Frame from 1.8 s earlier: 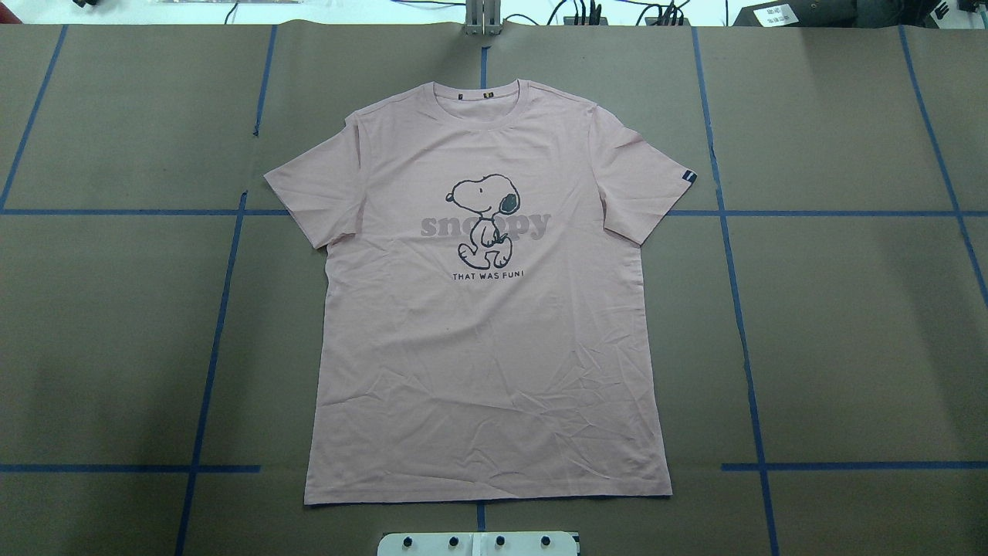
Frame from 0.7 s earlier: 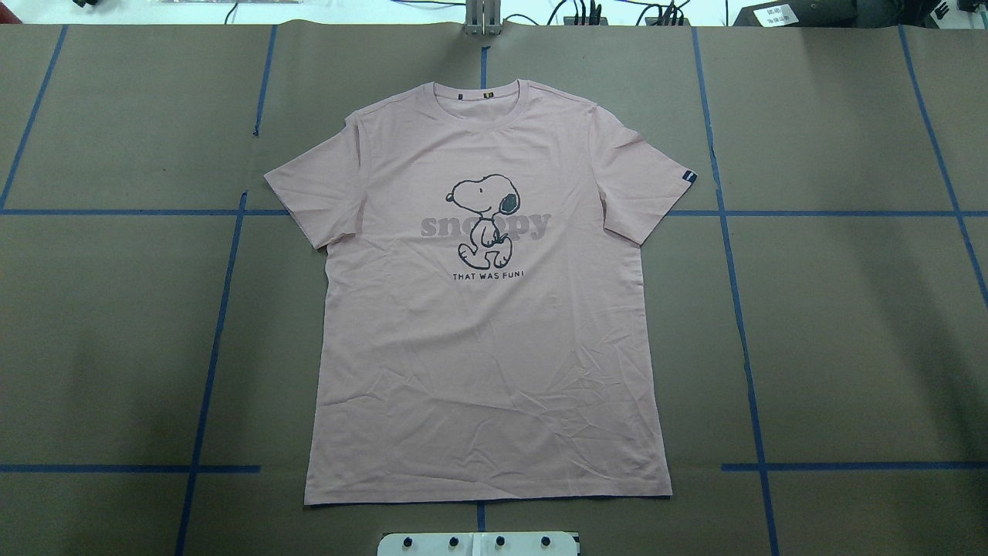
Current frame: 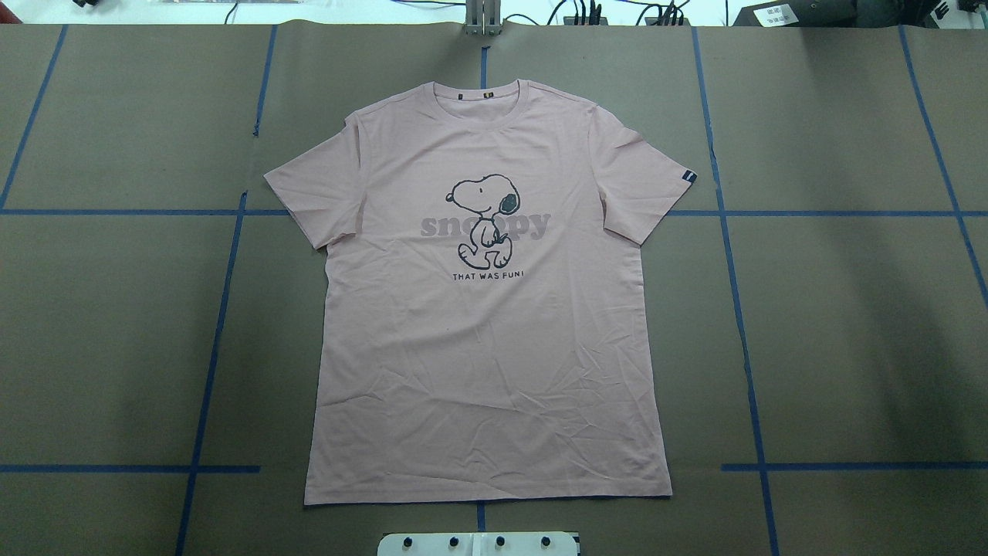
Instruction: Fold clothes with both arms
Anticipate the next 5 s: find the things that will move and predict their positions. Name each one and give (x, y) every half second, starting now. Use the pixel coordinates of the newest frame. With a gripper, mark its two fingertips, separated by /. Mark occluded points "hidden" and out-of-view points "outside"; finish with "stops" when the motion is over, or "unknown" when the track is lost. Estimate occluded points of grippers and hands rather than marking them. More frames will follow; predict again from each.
robot's left gripper: outside (2, 26)/(45, 59) (54, 56)/(92, 88) (62, 60)/(101, 91) stops
robot's right gripper: outside (875, 63)/(930, 56) (721, 89)/(773, 90) (672, 127)/(716, 129) (669, 154)/(704, 156) (671, 173)/(701, 174) (680, 178)/(698, 178) (686, 174)/(688, 174) (651, 149)/(652, 149) (596, 145)/(597, 145) (576, 149)/(578, 149)

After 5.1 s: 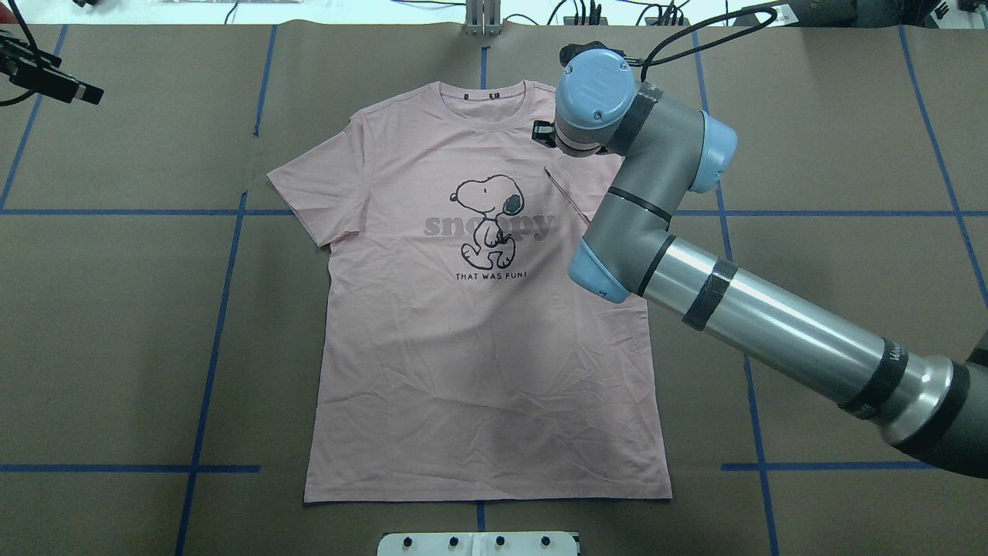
robot's left gripper: (62, 66)/(101, 97) (113, 82)/(159, 105) (203, 132)/(245, 139) (256, 164)/(281, 165) (262, 169)/(286, 170) (265, 175)/(288, 176) (270, 176)/(284, 177) (287, 169)/(288, 169) (332, 166)/(333, 166) (404, 180)/(404, 180) (402, 180)/(423, 180)
robot's right gripper: (567, 147)/(579, 149) (547, 129)/(597, 133) (647, 116)/(702, 112) (688, 119)/(743, 114) (689, 120)/(744, 114) (690, 120)/(745, 114) (690, 120)/(745, 114) (691, 120)/(747, 114) (693, 122)/(749, 116) (692, 124)/(747, 118) (687, 126)/(742, 120)

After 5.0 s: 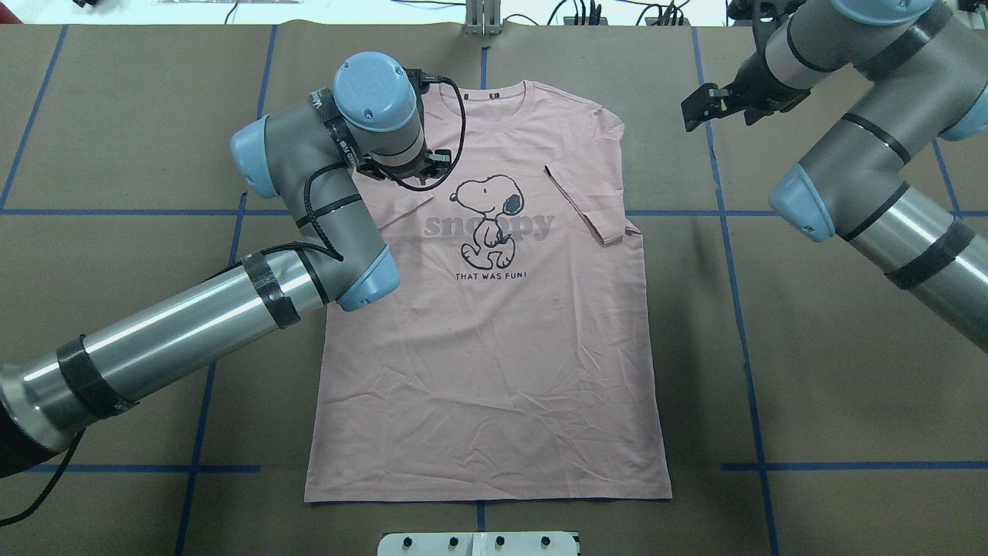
robot's left gripper: (403, 180)/(422, 180) (379, 179)/(435, 181) (359, 232)/(417, 235) (339, 343)/(396, 340) (315, 459)/(355, 452) (298, 485)/(337, 477) (298, 487)/(332, 480) (309, 486)/(324, 483) (314, 485)/(319, 484) stops
robot's right gripper: (688, 126)/(742, 120) (645, 154)/(701, 154) (623, 285)/(682, 293) (623, 410)/(682, 425) (623, 444)/(679, 458) (622, 447)/(678, 461) (622, 447)/(678, 461) (622, 446)/(678, 461) (622, 447)/(677, 462) (626, 460)/(671, 476) (640, 473)/(678, 487)

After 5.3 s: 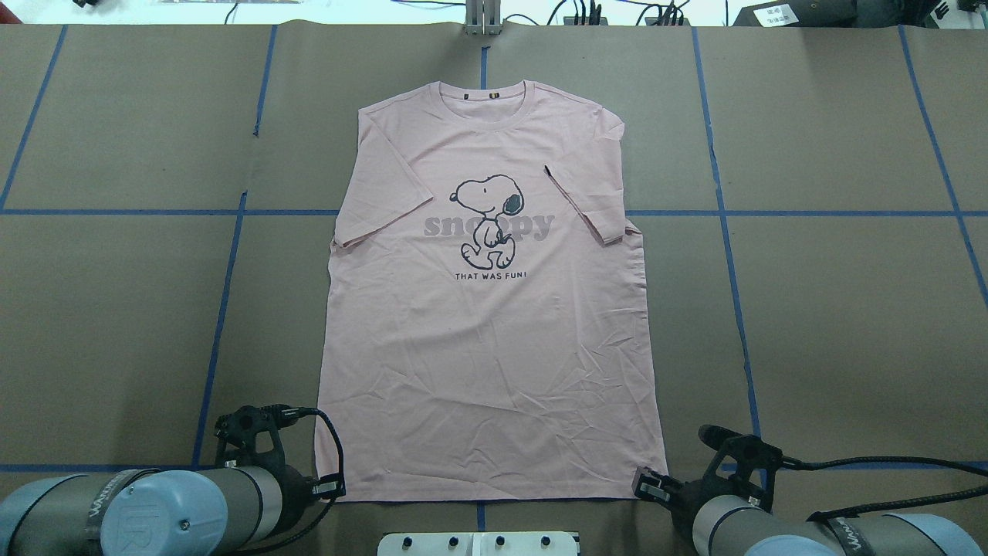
pink Snoopy t-shirt: (488, 300) (488, 300) (488, 300) (488, 304) (488, 308) (482, 344) (476, 327) (472, 274) (468, 258) (464, 252) (463, 244)
robot's left gripper: (323, 486)/(324, 485) (324, 486)/(326, 485) (324, 486)/(325, 485) (325, 486)/(327, 485) (331, 494)/(332, 493) (311, 510)/(313, 510) (308, 427)/(310, 427) (302, 291)/(303, 291) (283, 209)/(284, 209) (290, 178)/(291, 178) (282, 167)/(298, 169)
robot's right gripper: (645, 473)/(682, 487) (650, 475)/(684, 487) (648, 477)/(676, 487) (655, 481)/(655, 481) (657, 463)/(657, 463) (693, 452)/(694, 452) (676, 399)/(676, 399) (642, 256)/(642, 256) (635, 174)/(636, 174) (607, 144)/(607, 144) (595, 133)/(607, 135)

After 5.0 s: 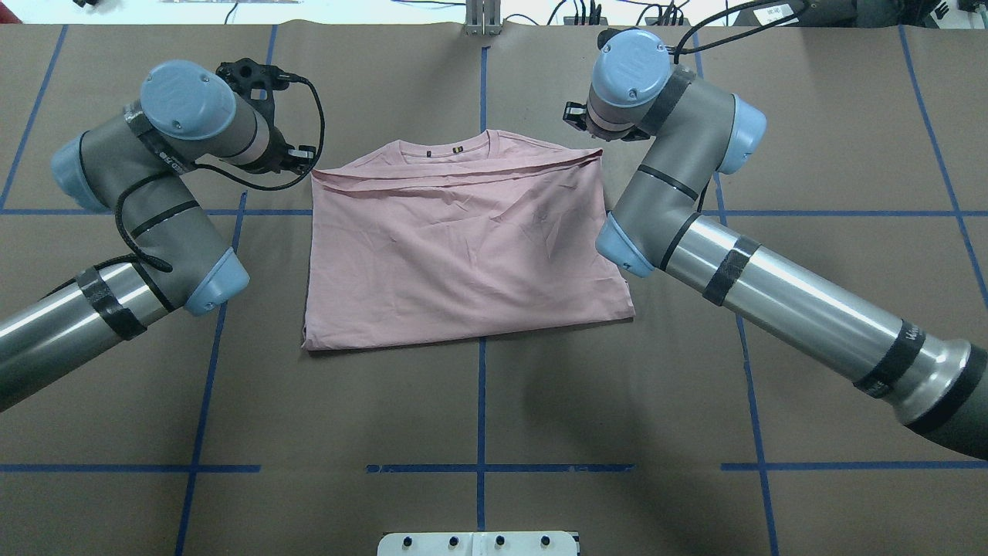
pink Snoopy t-shirt: (463, 244) (463, 244) (463, 244) (463, 244) (463, 244) (461, 245) (459, 245) (426, 226) (394, 207) (365, 186) (355, 176)
robot's left gripper: (283, 168)/(298, 169) (262, 157)/(315, 164) (251, 190)/(305, 197) (272, 297)/(324, 295) (300, 338)/(337, 335) (315, 345)/(329, 343) (309, 345)/(310, 344) (245, 259)/(246, 260) (231, 139)/(232, 140) (241, 83)/(242, 83) (198, 67)/(226, 78)
robot's right gripper: (597, 133)/(606, 135) (574, 118)/(617, 125) (601, 118)/(655, 120) (614, 123)/(669, 124) (615, 123)/(670, 124) (616, 123)/(670, 124) (610, 125)/(665, 126) (594, 129)/(649, 130) (592, 132)/(647, 134) (592, 134)/(647, 136) (576, 146)/(627, 153)

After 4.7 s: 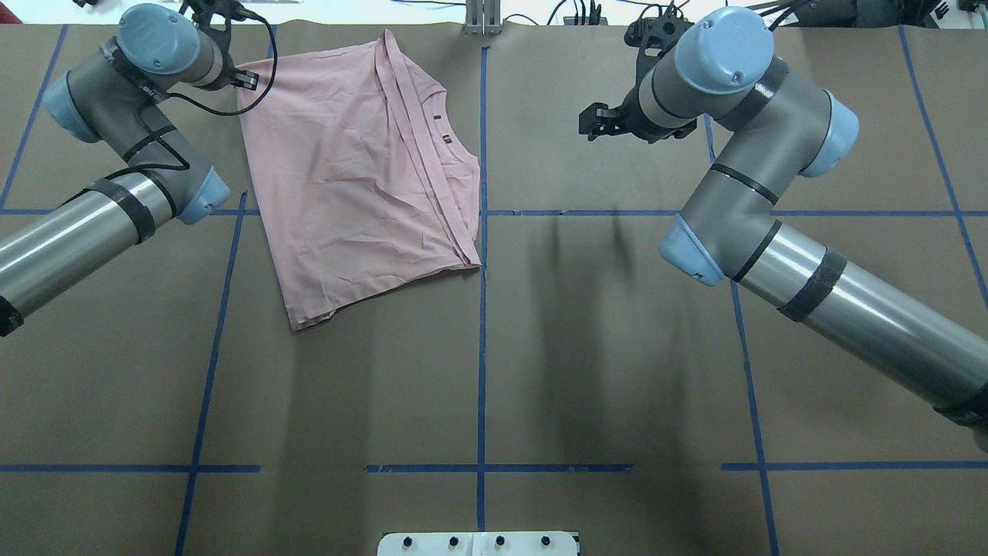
pink Snoopy t-shirt: (357, 176) (354, 176) (354, 176) (354, 176) (354, 176) (354, 176) (354, 176) (354, 176) (356, 178) (364, 182) (394, 211)
robot's left gripper: (228, 78)/(233, 80) (184, 61)/(224, 76) (173, 55)/(224, 75) (174, 55)/(225, 76) (177, 61)/(228, 80) (174, 66)/(226, 84) stops
robot's right gripper: (591, 136)/(646, 139) (556, 153)/(600, 163) (476, 171)/(514, 187) (438, 203)/(476, 220) (435, 228)/(473, 244) (433, 234)/(470, 249) (433, 240)/(466, 253) (443, 245)/(458, 252) (452, 248)/(453, 248) (468, 249)/(469, 250) (509, 271)/(510, 271)

